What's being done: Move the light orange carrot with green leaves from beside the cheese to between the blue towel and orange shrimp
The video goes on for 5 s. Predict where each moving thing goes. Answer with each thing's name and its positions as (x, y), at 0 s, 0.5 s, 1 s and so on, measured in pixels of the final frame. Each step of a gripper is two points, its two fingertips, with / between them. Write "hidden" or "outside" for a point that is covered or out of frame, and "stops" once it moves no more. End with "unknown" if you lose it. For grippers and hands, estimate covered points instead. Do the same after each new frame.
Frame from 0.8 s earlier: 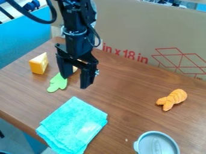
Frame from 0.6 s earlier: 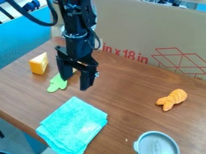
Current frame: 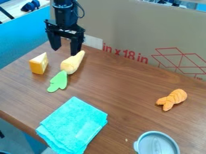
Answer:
light orange plush carrot with green leaves: (67, 70) (67, 70) (67, 70) (65, 69) (59, 76) (78, 61) (106, 57) (125, 63) (124, 78) (128, 85) (126, 89)
black robot gripper: (56, 50)/(74, 55) (60, 52)/(78, 57) (63, 55)/(80, 59) (62, 64)/(79, 67) (57, 70)/(71, 75) (77, 56)/(91, 60) (106, 51)/(121, 55) (125, 58)/(139, 63) (124, 74)/(137, 79) (128, 80)/(142, 85) (125, 85)/(141, 91)

